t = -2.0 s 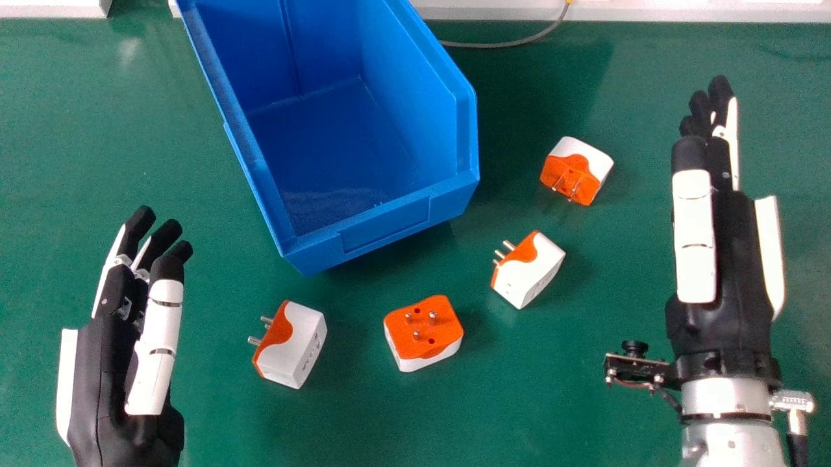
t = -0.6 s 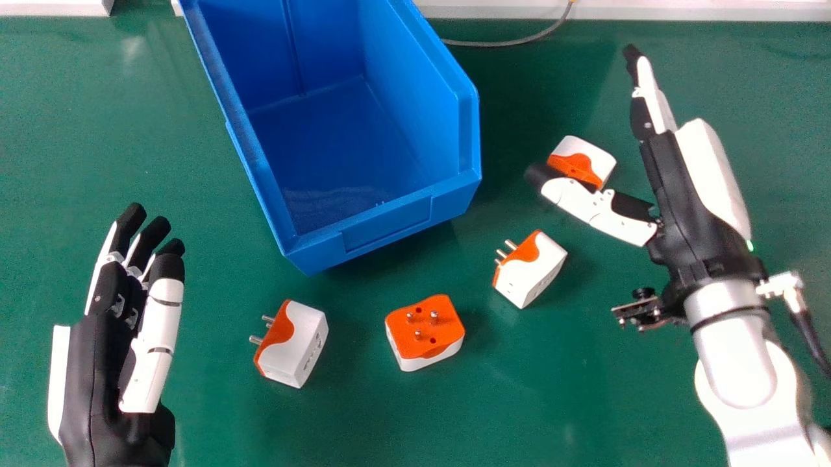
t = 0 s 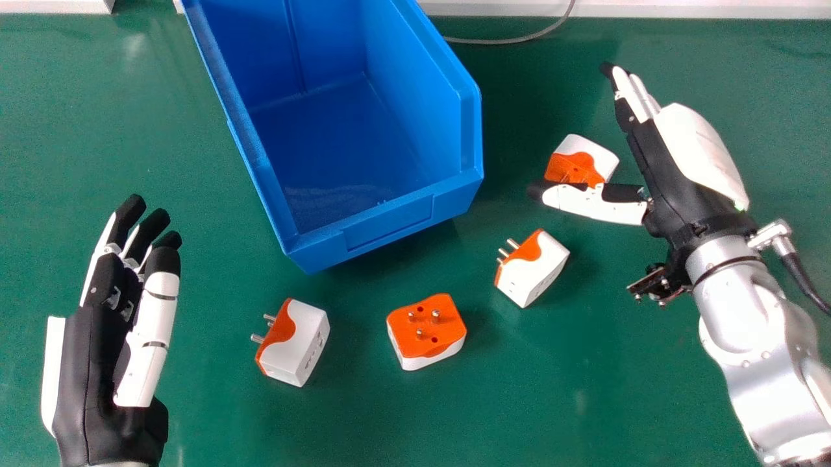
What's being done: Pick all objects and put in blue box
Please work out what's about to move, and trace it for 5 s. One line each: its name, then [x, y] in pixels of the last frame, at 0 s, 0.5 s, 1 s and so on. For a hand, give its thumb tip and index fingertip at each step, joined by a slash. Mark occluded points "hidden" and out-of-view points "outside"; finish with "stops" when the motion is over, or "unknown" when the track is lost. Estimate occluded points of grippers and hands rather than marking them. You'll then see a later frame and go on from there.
left robot hand: [165, 253]/[135, 200] [156, 256]/[118, 204] [149, 259]/[108, 209] [142, 263]/[97, 214] [133, 267]/[97, 218] [128, 272]/[110, 225] [131, 277]/[117, 232] [132, 278]/[117, 234] [129, 281]/[116, 236] [125, 283]/[114, 238] [121, 287]/[109, 242]
right robot hand: [534, 191]/[606, 67] [539, 188]/[606, 71] [544, 199]/[605, 89] [549, 209]/[604, 107] [554, 211]/[607, 113] [558, 206]/[612, 110] [554, 210]/[606, 116] [548, 209]/[597, 118] [547, 207]/[593, 122] [547, 205]/[588, 125] [553, 202]/[583, 126]

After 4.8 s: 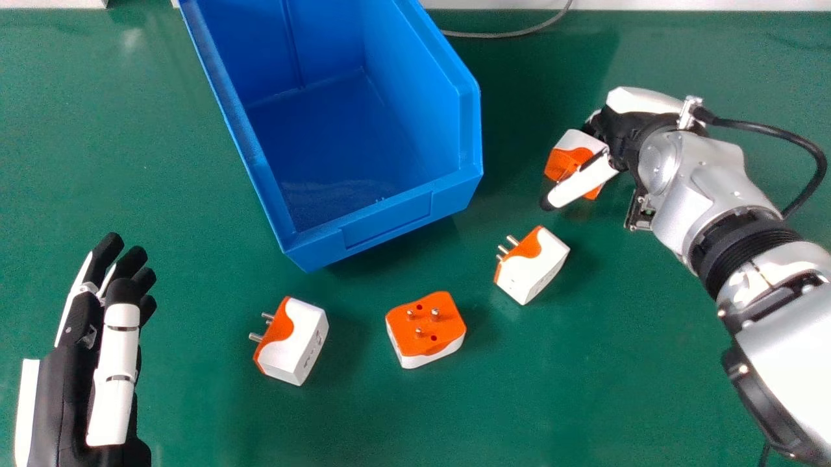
orange and white plug adapter: [579, 165] [578, 166] [572, 162] [565, 160] [562, 161] [562, 161] [560, 163] stops
left robot hand: [123, 284]/[113, 239] [117, 292]/[104, 247] [111, 296]/[97, 251] [109, 296]/[94, 250] [108, 294]/[94, 249] [107, 293]/[95, 249] [108, 293]/[95, 250] [109, 294]/[95, 251] stops
right robot hand: [547, 204]/[586, 127] [563, 200]/[580, 123] [567, 193]/[575, 123] [563, 183]/[573, 122] [564, 179]/[575, 122] [566, 180]/[578, 125] [564, 186]/[576, 132] [561, 192]/[575, 137] [554, 197]/[574, 139] [548, 202]/[574, 140] [544, 208]/[575, 140]

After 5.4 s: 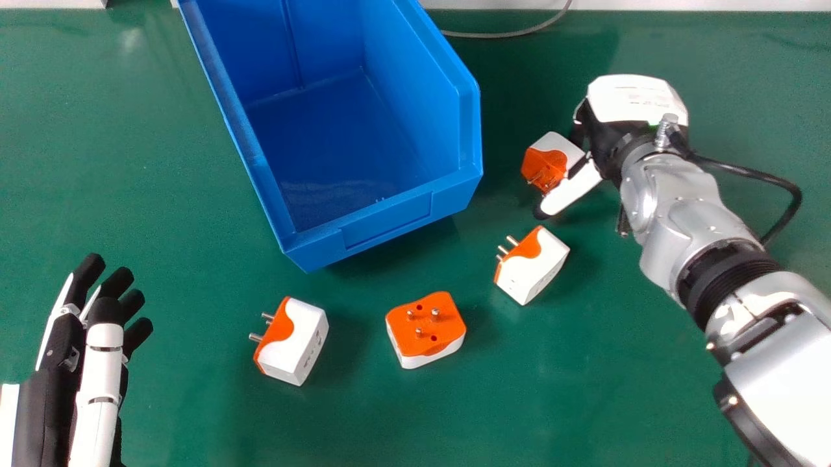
right robot hand: [540, 213]/[575, 140] [544, 219]/[578, 144] [546, 223]/[581, 148] [542, 221]/[581, 147] [538, 219]/[580, 148] [532, 211]/[580, 147] [530, 198]/[578, 144] [535, 185]/[571, 138] [549, 184]/[571, 136] [562, 183]/[570, 133] [569, 181]/[572, 130]

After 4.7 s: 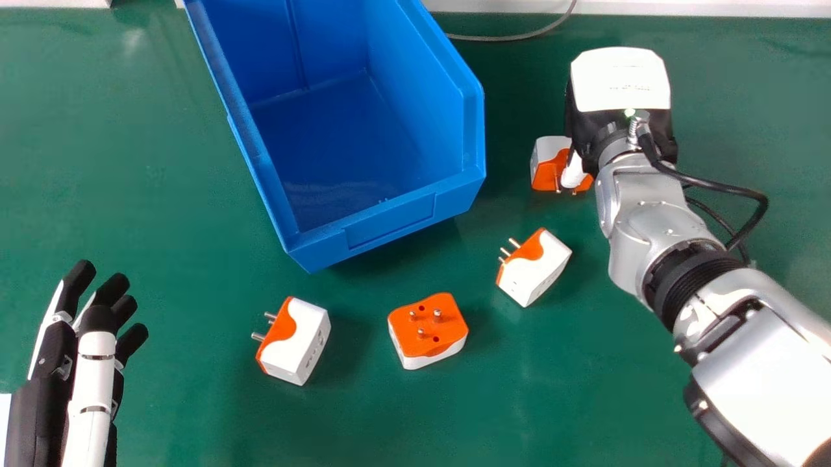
right robot hand: [567, 183]/[570, 132] [569, 180]/[574, 129] [571, 176]/[578, 125] [573, 174]/[582, 122] [576, 176]/[586, 121] [558, 172]/[589, 99] [537, 161]/[591, 67] [516, 165]/[583, 62] [501, 195]/[567, 100] [508, 204]/[576, 117] [508, 206]/[575, 123]

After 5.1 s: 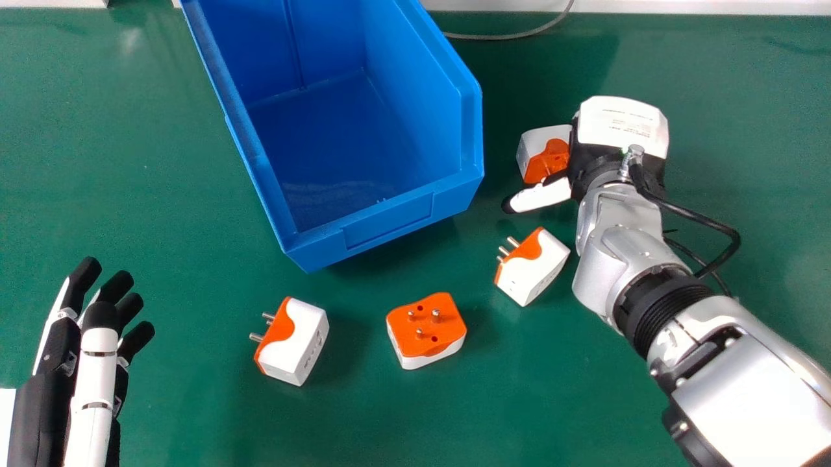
orange and white plug adapter: [551, 156] [551, 157] [541, 166] [540, 166] [538, 166] [531, 167] [541, 167] [544, 165] stops
right robot hand: [508, 206]/[575, 125] [510, 202]/[575, 127] [515, 197]/[578, 140] [514, 196]/[575, 141] [512, 195]/[571, 141] [514, 195]/[551, 136] [542, 196]/[549, 135] [549, 190]/[553, 131] [550, 182]/[557, 125] [552, 175]/[562, 119] [557, 169]/[567, 110]

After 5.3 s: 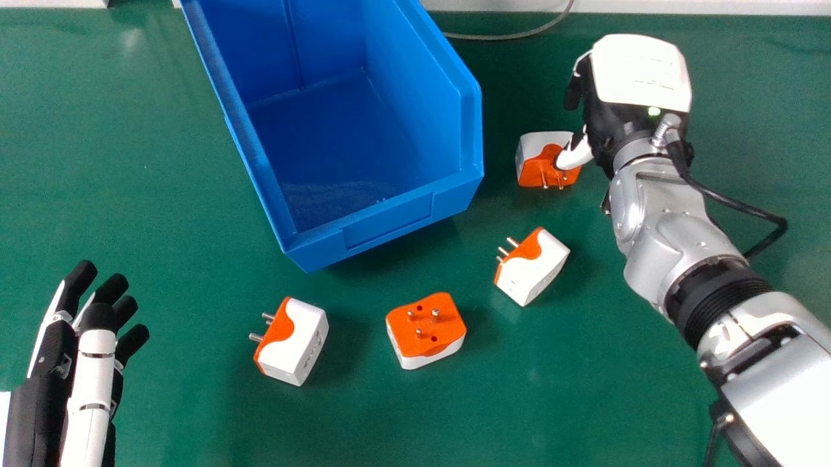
left robot hand: [99, 307]/[86, 266] [100, 303]/[88, 261] [101, 298]/[90, 256] [101, 297]/[87, 254] [98, 296]/[85, 253] [94, 300]/[83, 257] [90, 298]/[81, 253] [85, 295]/[75, 249] [82, 295]/[72, 249] stops
right robot hand: [561, 165]/[570, 105] [567, 181]/[556, 93] [574, 197]/[543, 80] [570, 216]/[523, 83] [567, 235]/[506, 93] [569, 241]/[501, 121] [562, 234]/[498, 126] [549, 216]/[496, 133] [549, 202]/[506, 139] [552, 191]/[516, 142] [552, 189]/[519, 141]

